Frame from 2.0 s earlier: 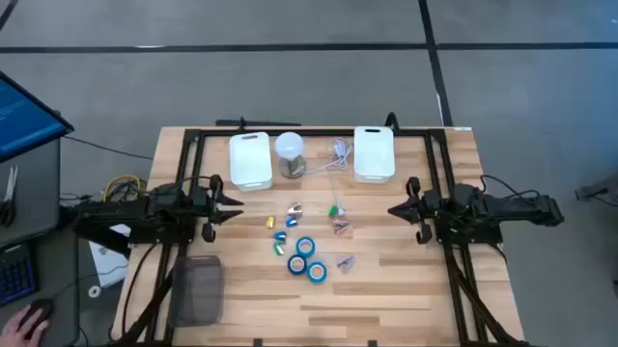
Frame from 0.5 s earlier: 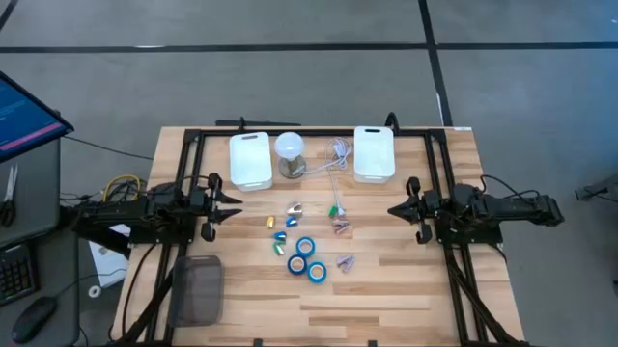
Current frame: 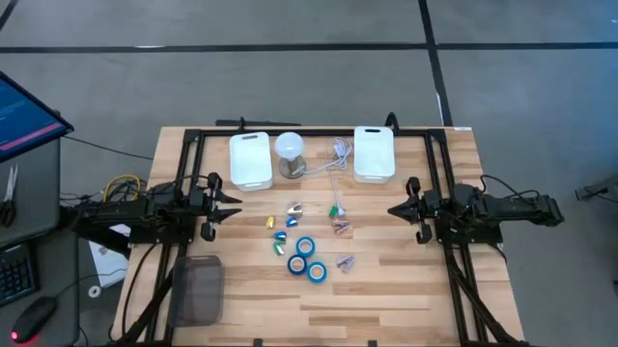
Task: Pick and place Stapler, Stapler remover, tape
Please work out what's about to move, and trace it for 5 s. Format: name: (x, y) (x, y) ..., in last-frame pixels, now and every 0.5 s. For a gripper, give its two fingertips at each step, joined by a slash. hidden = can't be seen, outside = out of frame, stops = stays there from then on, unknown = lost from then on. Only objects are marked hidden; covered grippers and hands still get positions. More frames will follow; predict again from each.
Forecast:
robot's left gripper: (243, 202)/(242, 209) (243, 202)/(242, 209) (242, 201)/(242, 208) (242, 201)/(242, 208) (242, 197)/(242, 204) (252, 189)/(253, 195) (261, 186)/(262, 192) stops
robot's right gripper: (388, 211)/(388, 211) (388, 211)/(388, 211) (388, 211)/(388, 211) (388, 211)/(388, 211) (390, 206)/(390, 205) (385, 199)/(385, 199) (367, 200)/(367, 200) (350, 200)/(350, 200) (347, 232)/(347, 232) (341, 237)/(340, 234) (341, 234)/(339, 227)

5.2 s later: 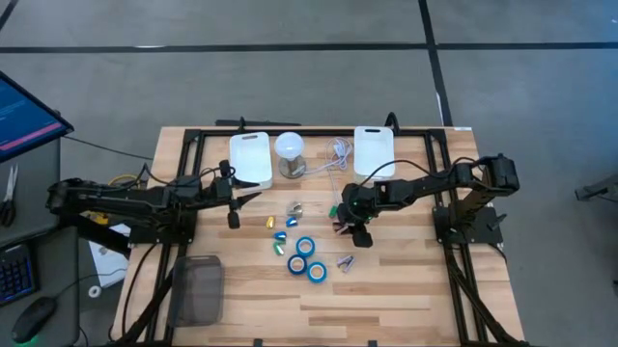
pink staple remover: (341, 227) (340, 227) (339, 224) hidden hidden hidden hidden hidden (371, 162) stops
robot's right gripper: (342, 234)/(340, 226) (340, 234)/(338, 227) (337, 228)/(337, 227) (341, 199)/(341, 197) (366, 159)/(367, 158) (367, 158)/(368, 157) (364, 166)/(365, 164) (364, 156)/(366, 152) (357, 165)/(358, 161) (350, 199)/(349, 194) (342, 205)/(341, 200)

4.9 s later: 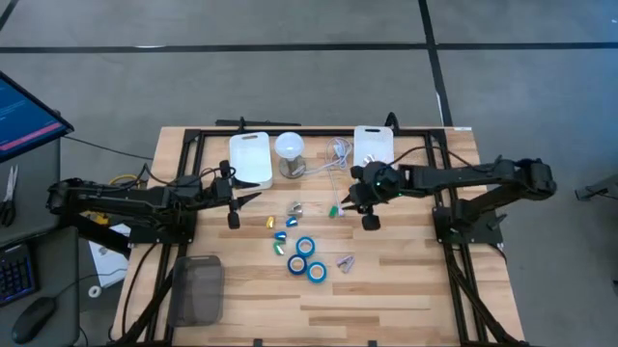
robot's left gripper: (260, 185)/(262, 192) (260, 185)/(262, 191) (260, 185)/(262, 191) (262, 187)/(264, 193) (289, 190)/(290, 192) (309, 193)/(309, 195) (325, 193)/(325, 194) (332, 196)/(332, 196) (331, 193)/(331, 193) (339, 196)/(339, 196) (332, 203)/(334, 205)
robot's right gripper: (343, 208)/(342, 203) (342, 199)/(342, 197) (330, 200)/(329, 199) (332, 189)/(332, 189) (340, 186)/(340, 186) (370, 178)/(370, 178) (387, 169)/(387, 169) stops

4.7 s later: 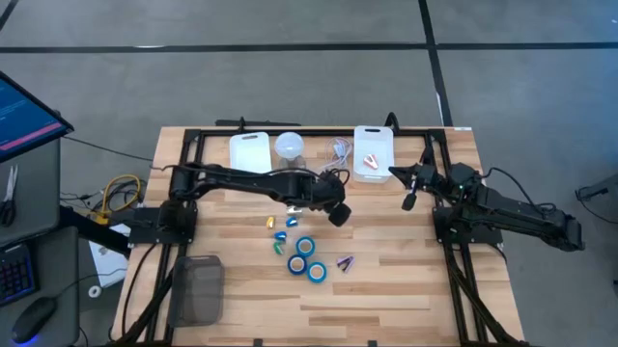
white plastic bin: (251, 161) (251, 161) (251, 161) (251, 161) (251, 161) (251, 161) (251, 161) (251, 161) (250, 161) (249, 161) (238, 160)
robot's left gripper: (335, 200)/(335, 200) (332, 204)/(336, 209) (328, 206)/(336, 213) (329, 210)/(336, 217) (332, 209)/(335, 213) (334, 208)/(336, 211) (325, 179)/(327, 182) (291, 149)/(294, 152) (249, 152)/(252, 154) (241, 168)/(243, 169) (242, 167)/(247, 169)

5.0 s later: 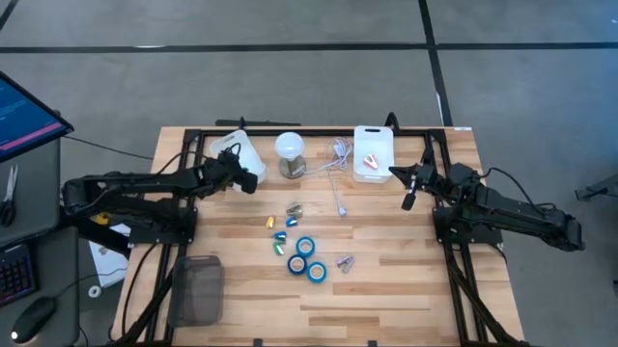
silver staple remover: (295, 209) (295, 209) (295, 209) (295, 209) (295, 209) (295, 209) (295, 209) (295, 209) (288, 207) (275, 212) (256, 230)
robot's left gripper: (242, 167)/(247, 169) (261, 155)/(265, 158) (283, 178)/(283, 178) (289, 198)/(290, 203) (291, 196)/(294, 204) (290, 195)/(293, 203) (294, 200)/(298, 208) (298, 203)/(299, 206) (301, 199)/(302, 200) (277, 207)/(278, 208) (246, 246)/(246, 247)

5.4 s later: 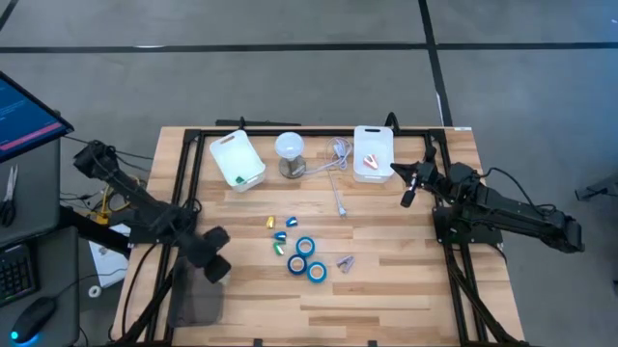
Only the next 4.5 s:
robot's left gripper: (222, 272)/(223, 273) (204, 267)/(205, 268) (199, 268)/(204, 272) (212, 273)/(214, 275) (243, 239)/(244, 239) (258, 219)/(258, 219) (266, 207)/(266, 207) (270, 217)/(270, 217) (272, 210)/(273, 210) (274, 219)/(274, 219)

